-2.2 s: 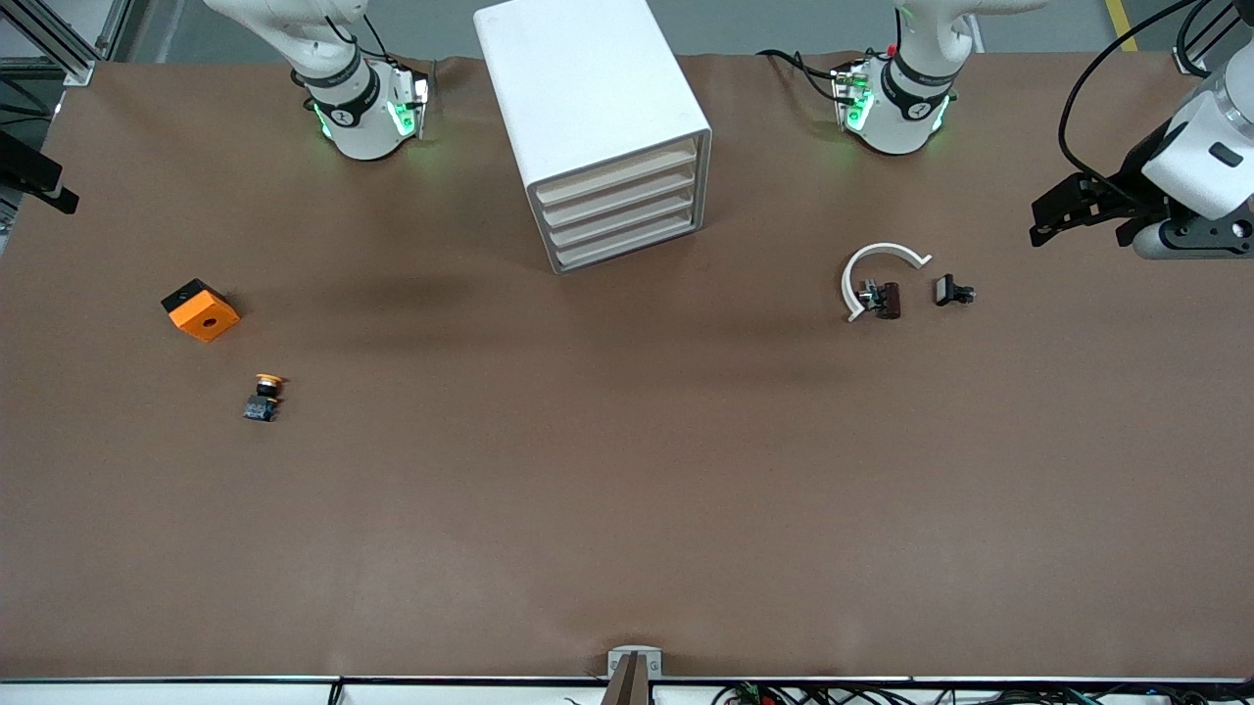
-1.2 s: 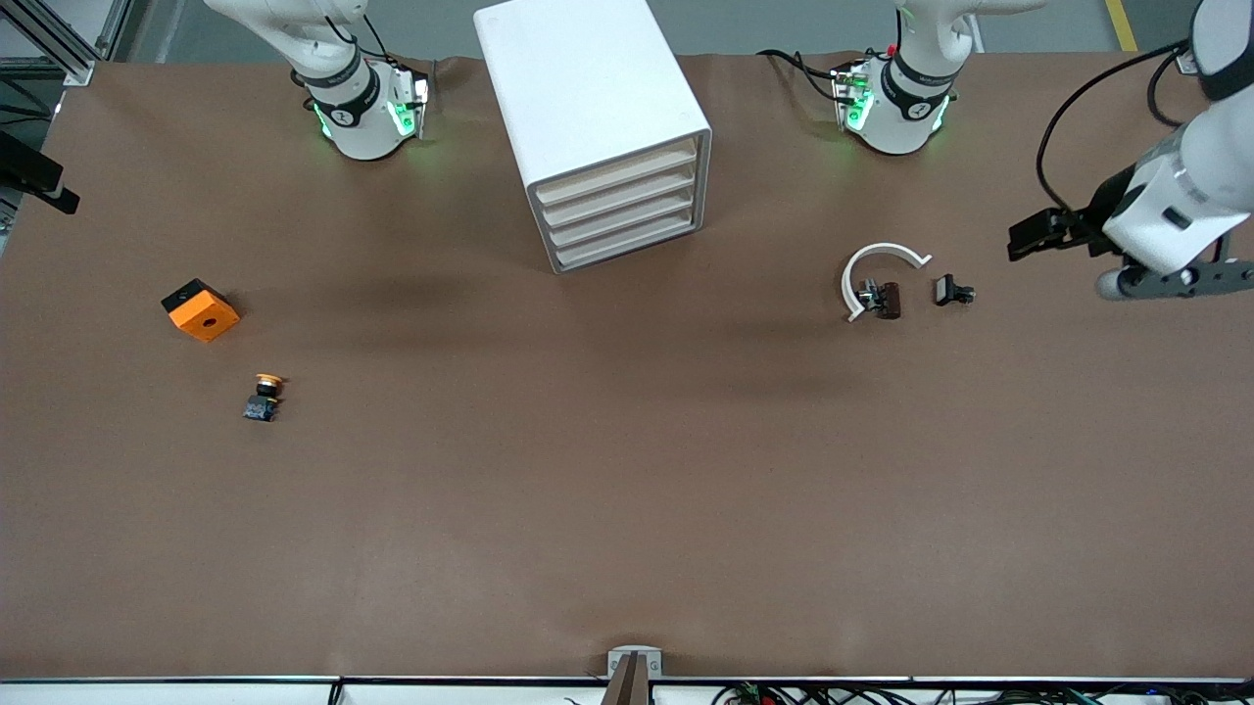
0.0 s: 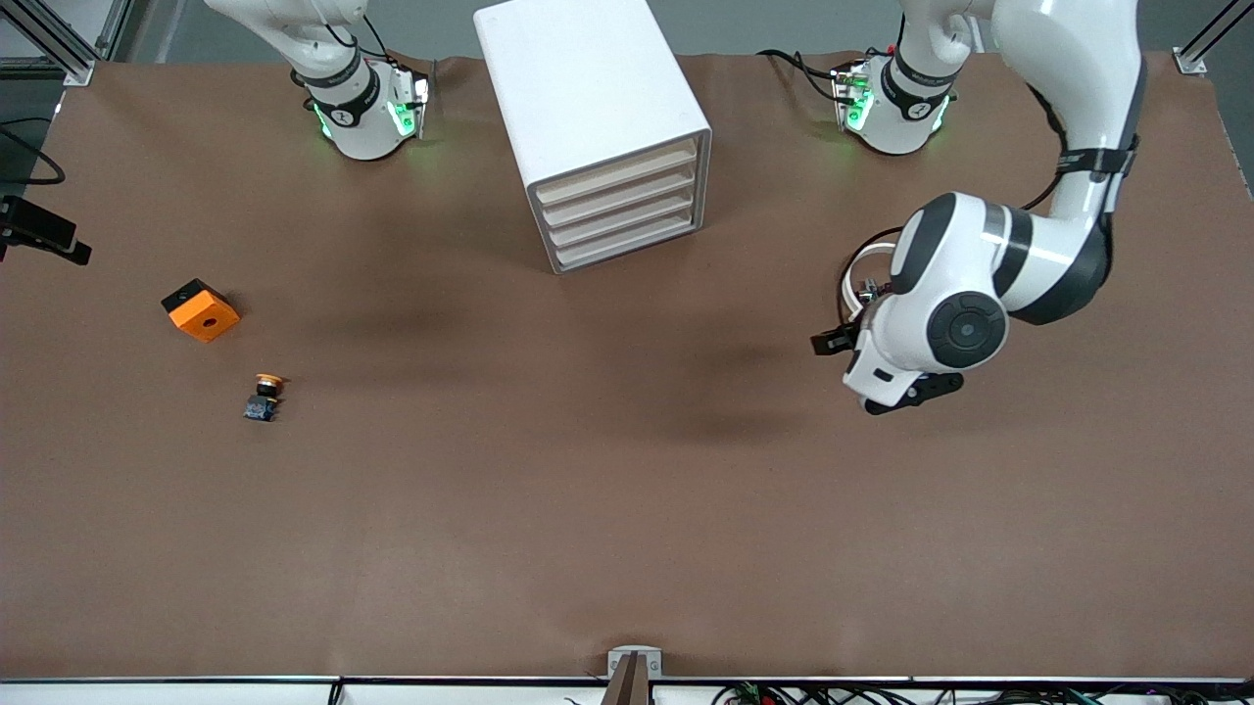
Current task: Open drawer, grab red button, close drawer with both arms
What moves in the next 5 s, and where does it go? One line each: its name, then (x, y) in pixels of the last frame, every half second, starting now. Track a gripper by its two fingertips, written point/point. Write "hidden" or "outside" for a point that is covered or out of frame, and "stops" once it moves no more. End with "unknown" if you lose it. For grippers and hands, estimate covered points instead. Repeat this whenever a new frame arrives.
white drawer: (605, 155) (605, 155) (605, 155) (605, 155) (605, 155) (605, 155) (605, 155) (606, 155) (609, 162) (622, 192) (631, 218)
red push button: hidden hidden hidden hidden hidden hidden hidden hidden hidden (624, 203) (631, 229)
robot's left gripper: (825, 338)/(882, 319) (748, 344)/(788, 304) (700, 331)/(720, 280) (668, 278)/(677, 231) (662, 254)/(667, 214) (657, 213)/(660, 192) (653, 185)/(655, 170) (654, 177)/(654, 173) (659, 186)/(659, 181) (673, 221)/(674, 216) (680, 255)/(681, 248)
robot's right gripper: (8, 255)/(87, 257) (5, 259)/(85, 263) outside/(77, 280) (29, 295)/(104, 303) (44, 287)/(115, 307) (98, 274)/(158, 310) (164, 266)/(213, 314) (243, 255)/(284, 310) (319, 253)/(352, 311) (430, 254)/(457, 310) (528, 254)/(548, 307)

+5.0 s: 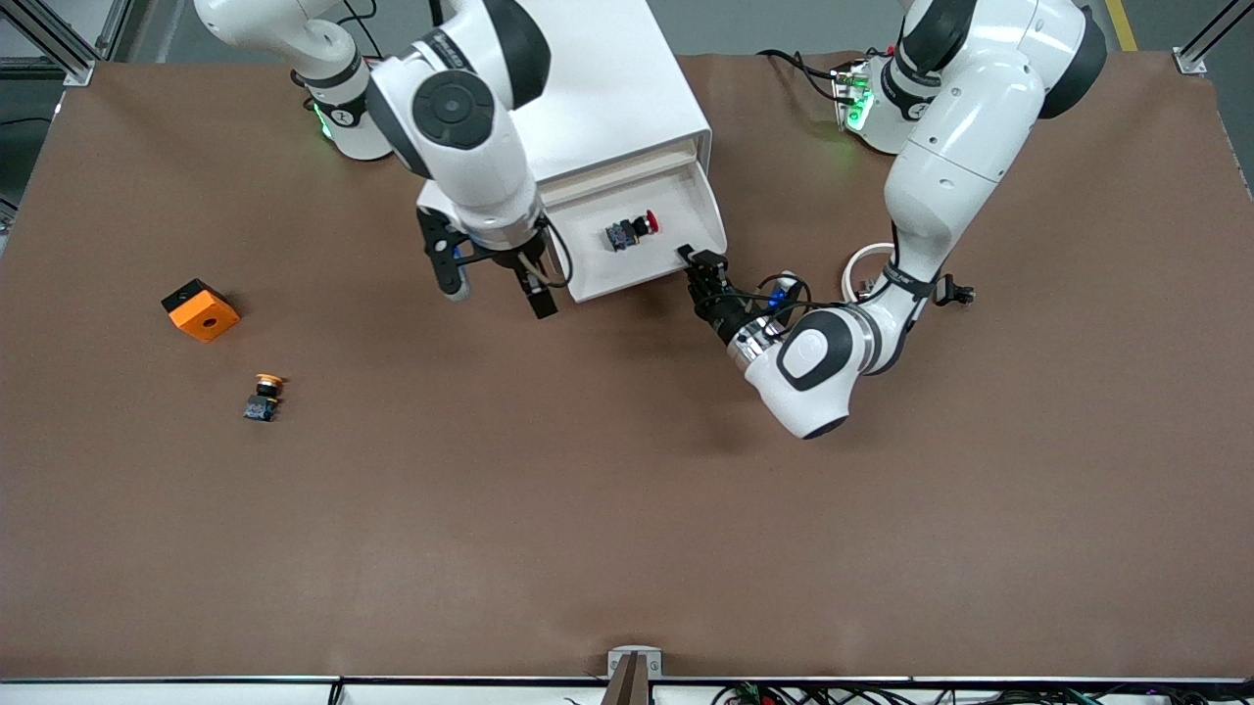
red push button: (631, 229) (640, 246) (641, 249) (641, 249) (641, 249) (642, 250) (640, 256) (573, 274) (471, 299) (333, 321) (317, 336)
robot's left gripper: (680, 255)/(681, 247) (692, 275)/(693, 267) (694, 285)/(696, 268) (699, 312)/(707, 273) (712, 314)/(737, 266) (733, 326)/(774, 285) (729, 366)/(773, 333) (712, 371)/(760, 343) (705, 378)/(753, 351) (689, 378)/(738, 354) (668, 362)/(717, 338)
robot's right gripper: (528, 254)/(548, 307) (581, 237)/(598, 289) (614, 216)/(634, 266) (619, 226)/(638, 275) (619, 233)/(637, 280) (626, 246)/(637, 273) (627, 251)/(636, 272) (579, 273)/(591, 296) (452, 305)/(471, 326) (318, 339)/(342, 354) (260, 357)/(284, 367)

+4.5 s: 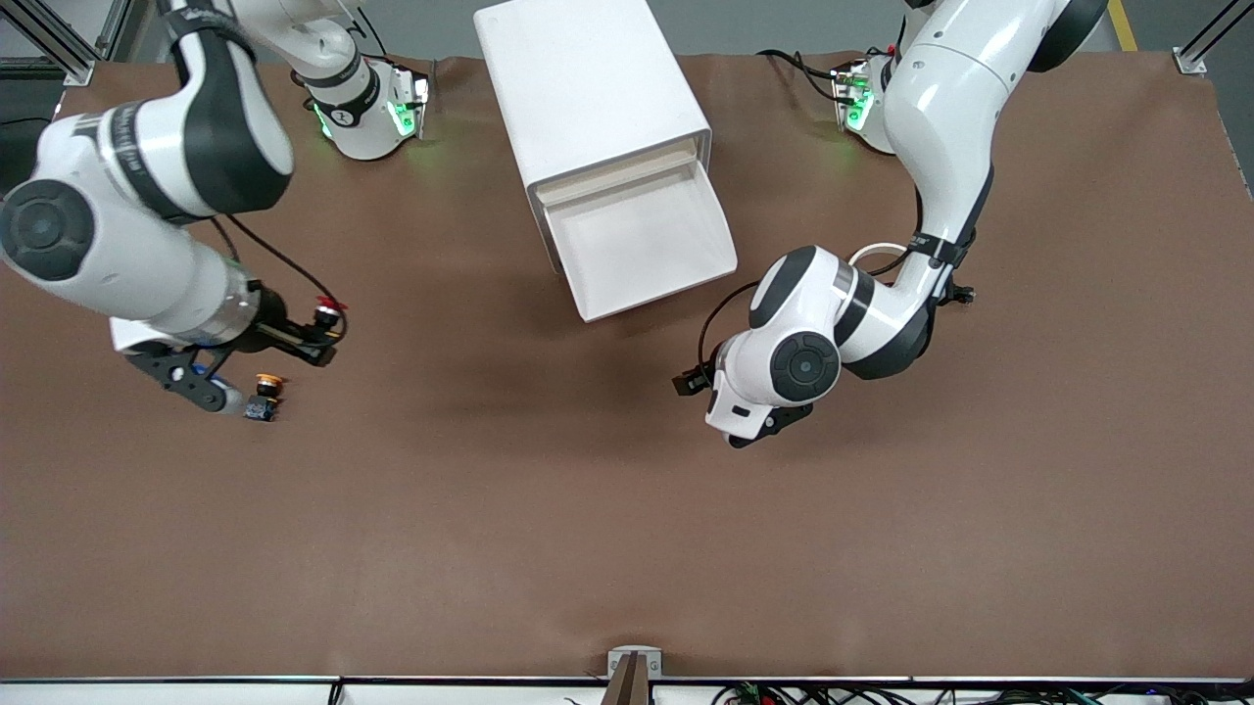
white drawer: (639, 237) (634, 225) (628, 212) (623, 200) (614, 175) (607, 159) stops
red push button: (321, 323) (316, 337) (311, 352) (306, 366) (309, 376) (312, 388) (313, 396) stops
robot's left gripper: (688, 377)/(737, 353) (666, 360)/(715, 336) (634, 332)/(682, 307) (612, 286)/(658, 259) (592, 251)/(636, 221) (578, 228)/(622, 199) (576, 224)/(620, 195) (587, 247)/(632, 220) (634, 308)/(687, 282) (742, 292)/(806, 275) (851, 276)/(921, 265)
robot's right gripper: (309, 340)/(333, 354) (259, 358)/(284, 368) (278, 376)/(301, 384) (292, 381)/(313, 388) (292, 390)/(312, 398) (297, 401)/(317, 409) (300, 404)/(319, 412) (300, 408)/(319, 416) (289, 408)/(320, 421) (262, 405)/(308, 422) (160, 374)/(214, 387)

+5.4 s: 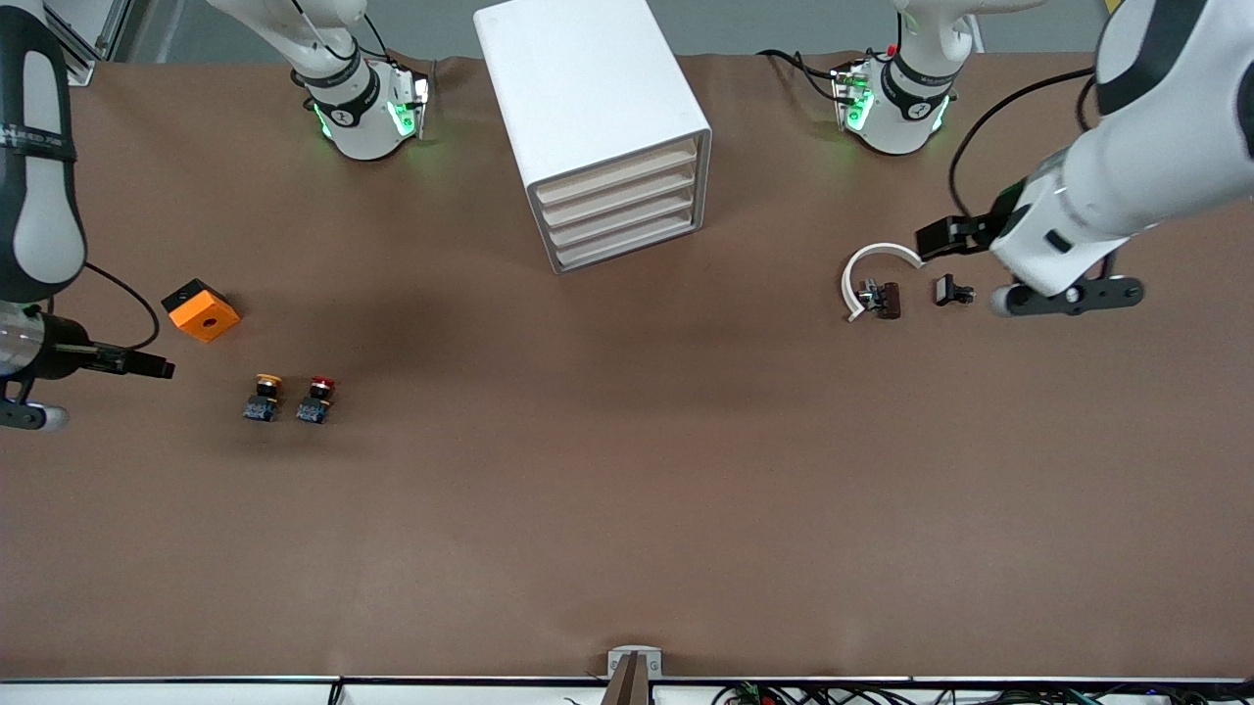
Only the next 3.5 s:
robot's left gripper: (924, 254)/(998, 248) (991, 227)/(1064, 225) (1023, 220)/(1096, 216) (1055, 227)/(1132, 223) stops
robot's right gripper: (110, 361)/(168, 371) (54, 325)/(118, 335) (10, 309)/(81, 322) (19, 259)/(90, 270) outside/(24, 221) outside/(53, 207) (14, 186)/(90, 197) (29, 179)/(107, 187)

